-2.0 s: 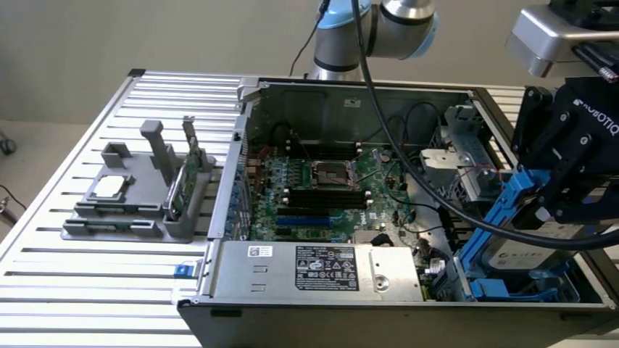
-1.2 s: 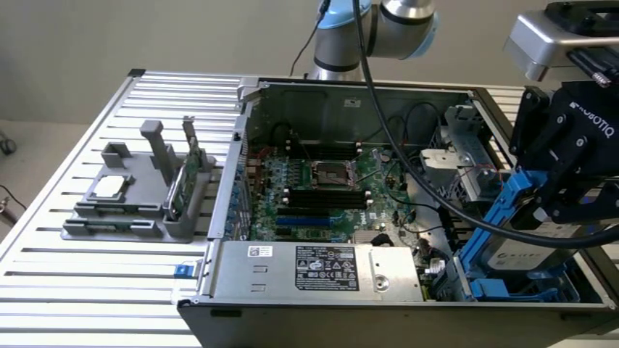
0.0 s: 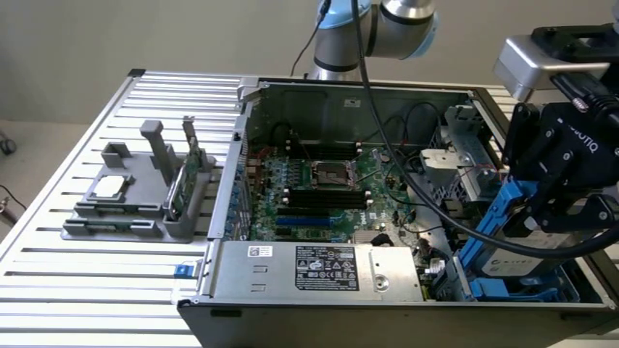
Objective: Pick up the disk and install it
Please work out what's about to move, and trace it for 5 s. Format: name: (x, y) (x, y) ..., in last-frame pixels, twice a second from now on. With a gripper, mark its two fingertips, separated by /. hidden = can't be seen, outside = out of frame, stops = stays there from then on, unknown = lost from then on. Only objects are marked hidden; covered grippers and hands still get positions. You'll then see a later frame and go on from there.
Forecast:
hard disk in blue caddy: (524, 231) (521, 236) (518, 240) (515, 245) (511, 249) (507, 254) (504, 258) (503, 261) (502, 262) (502, 263) (499, 269)
gripper: (500, 218)/(510, 238) (496, 222)/(505, 241) (492, 226)/(500, 245) (488, 230)/(497, 249) (485, 235)/(493, 253) (482, 239)/(490, 257) (479, 243)/(487, 261) (476, 247)/(484, 265) (474, 245)/(483, 267) (476, 242)/(485, 265) (481, 239)/(491, 262)

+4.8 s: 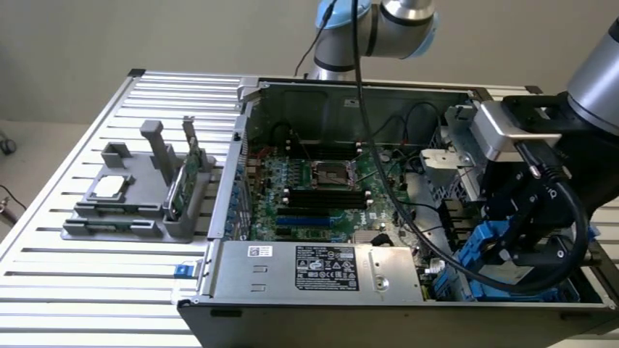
hard disk in blue caddy: (502, 264) (496, 277) (493, 282) stops
gripper: (479, 240)/(489, 263) (483, 239)/(494, 263) (488, 241)/(499, 264) (491, 239)/(503, 263) (497, 240)/(506, 257) (503, 249)/(504, 251) (504, 253)/(504, 254) (505, 257)/(505, 257) (505, 260)/(505, 260) (503, 263)/(503, 263) (502, 264)/(502, 264)

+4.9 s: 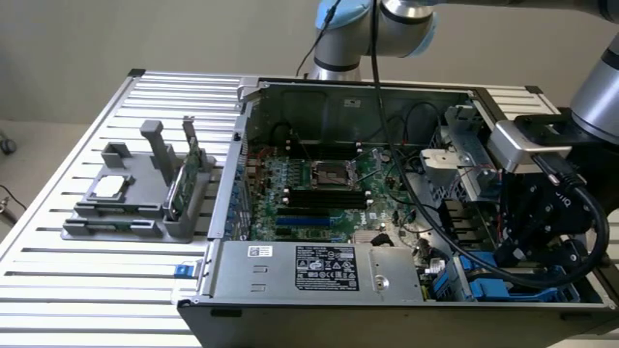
gripper: (502, 264)/(502, 264) (509, 258)/(509, 259) (518, 250)/(518, 250) (525, 243)/(526, 243) (531, 237)/(532, 239) (530, 230)/(538, 242) stops

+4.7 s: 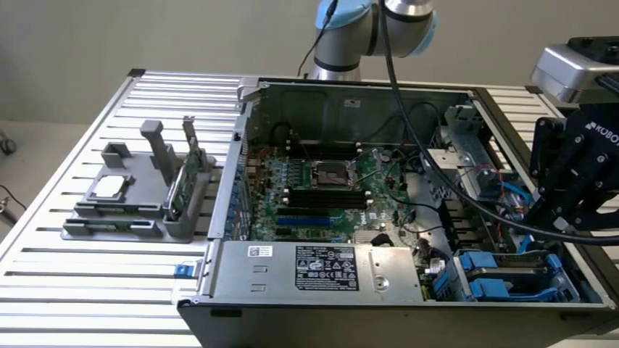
gripper: (530, 230)/(538, 242) (529, 230)/(536, 242) (528, 229)/(534, 241) (527, 229)/(532, 240) (526, 228)/(530, 239) (525, 227)/(527, 238) (524, 226)/(525, 237) (523, 226)/(523, 235) (522, 225)/(520, 234) (521, 224)/(518, 232) (521, 223)/(516, 231)

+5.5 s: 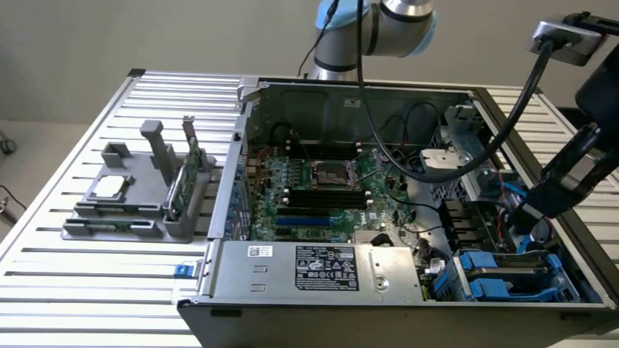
gripper: (520, 222)/(514, 229) (519, 221)/(513, 227) (519, 220)/(511, 226) (519, 220)/(510, 224) (518, 219)/(508, 222) (518, 218)/(507, 220) (518, 217)/(507, 218) (518, 216)/(506, 216) (518, 215)/(505, 215) stops

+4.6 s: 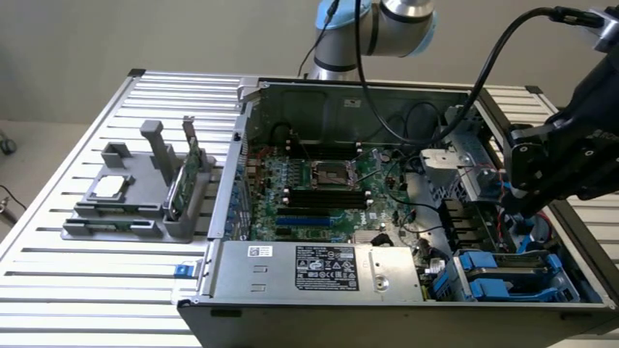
gripper: (518, 215)/(505, 212) (519, 214)/(505, 211) (519, 214)/(506, 210) (520, 213)/(506, 209) (520, 212)/(506, 208) (520, 212)/(507, 207) (521, 212)/(507, 206) (521, 212)/(508, 205) (523, 211)/(509, 205) (530, 211)/(516, 204) (537, 212)/(523, 204)

